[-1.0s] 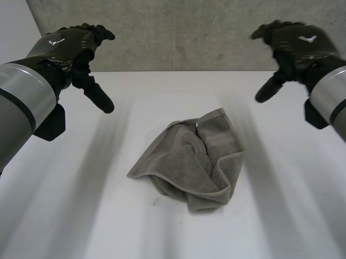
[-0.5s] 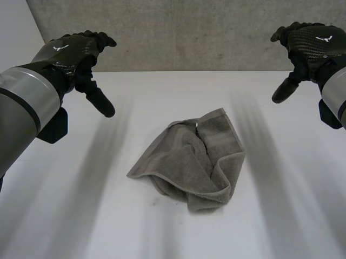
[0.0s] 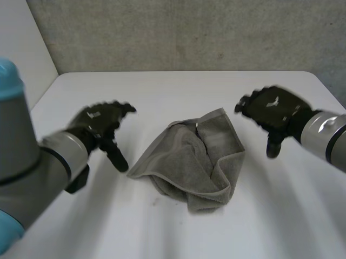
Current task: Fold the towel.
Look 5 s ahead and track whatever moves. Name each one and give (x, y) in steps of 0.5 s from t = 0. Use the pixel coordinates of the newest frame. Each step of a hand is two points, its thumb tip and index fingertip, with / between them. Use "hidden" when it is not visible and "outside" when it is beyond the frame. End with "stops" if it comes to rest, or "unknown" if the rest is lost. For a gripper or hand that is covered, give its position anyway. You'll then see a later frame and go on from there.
gray towel: (192, 160) (195, 161) (165, 113) (153, 129) (130, 118) (134, 121) (154, 131) (174, 141) (194, 151) (208, 144) (208, 146)
left hand: (124, 168)/(135, 110) (148, 187)/(159, 157) (95, 11)/(98, 1) (90, 73)/(98, 51) (64, 52)/(75, 30) (67, 58)/(76, 36) (80, 80)/(85, 50) (92, 103)/(94, 64) (104, 125)/(102, 78) (118, 203)/(130, 167) (121, 194)/(131, 163)
right hand: (272, 155)/(236, 111) (238, 166)/(221, 149) (288, 11)/(279, 5) (232, 143)/(214, 102) (229, 195)/(211, 159) (227, 197)/(214, 171) (245, 171)/(233, 149) (262, 145)/(253, 126) (280, 119)/(272, 104) (320, 115)/(315, 100) (318, 119)/(312, 105)

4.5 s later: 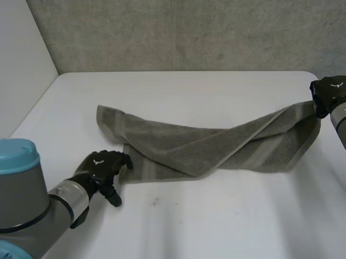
gray towel: (208, 144) (208, 146) (207, 147) (207, 148) (212, 144) (207, 114) (194, 68) (183, 46) (171, 126) (179, 141) (180, 153)
left hand: (118, 203)/(130, 167) (121, 194)/(131, 163) (123, 185)/(132, 158) (126, 176)/(133, 154) (120, 156)/(127, 137) outside outside outside (74, 154)/(75, 140) (56, 156)/(56, 138) (73, 145)/(74, 128)
right hand: (320, 115)/(315, 100) (318, 119)/(312, 105) (316, 123)/(310, 110) (314, 128)/(308, 114) (318, 120)/(311, 106) outside outside outside (274, 159)/(262, 145) (316, 148)/(301, 131) (294, 131)/(280, 115)

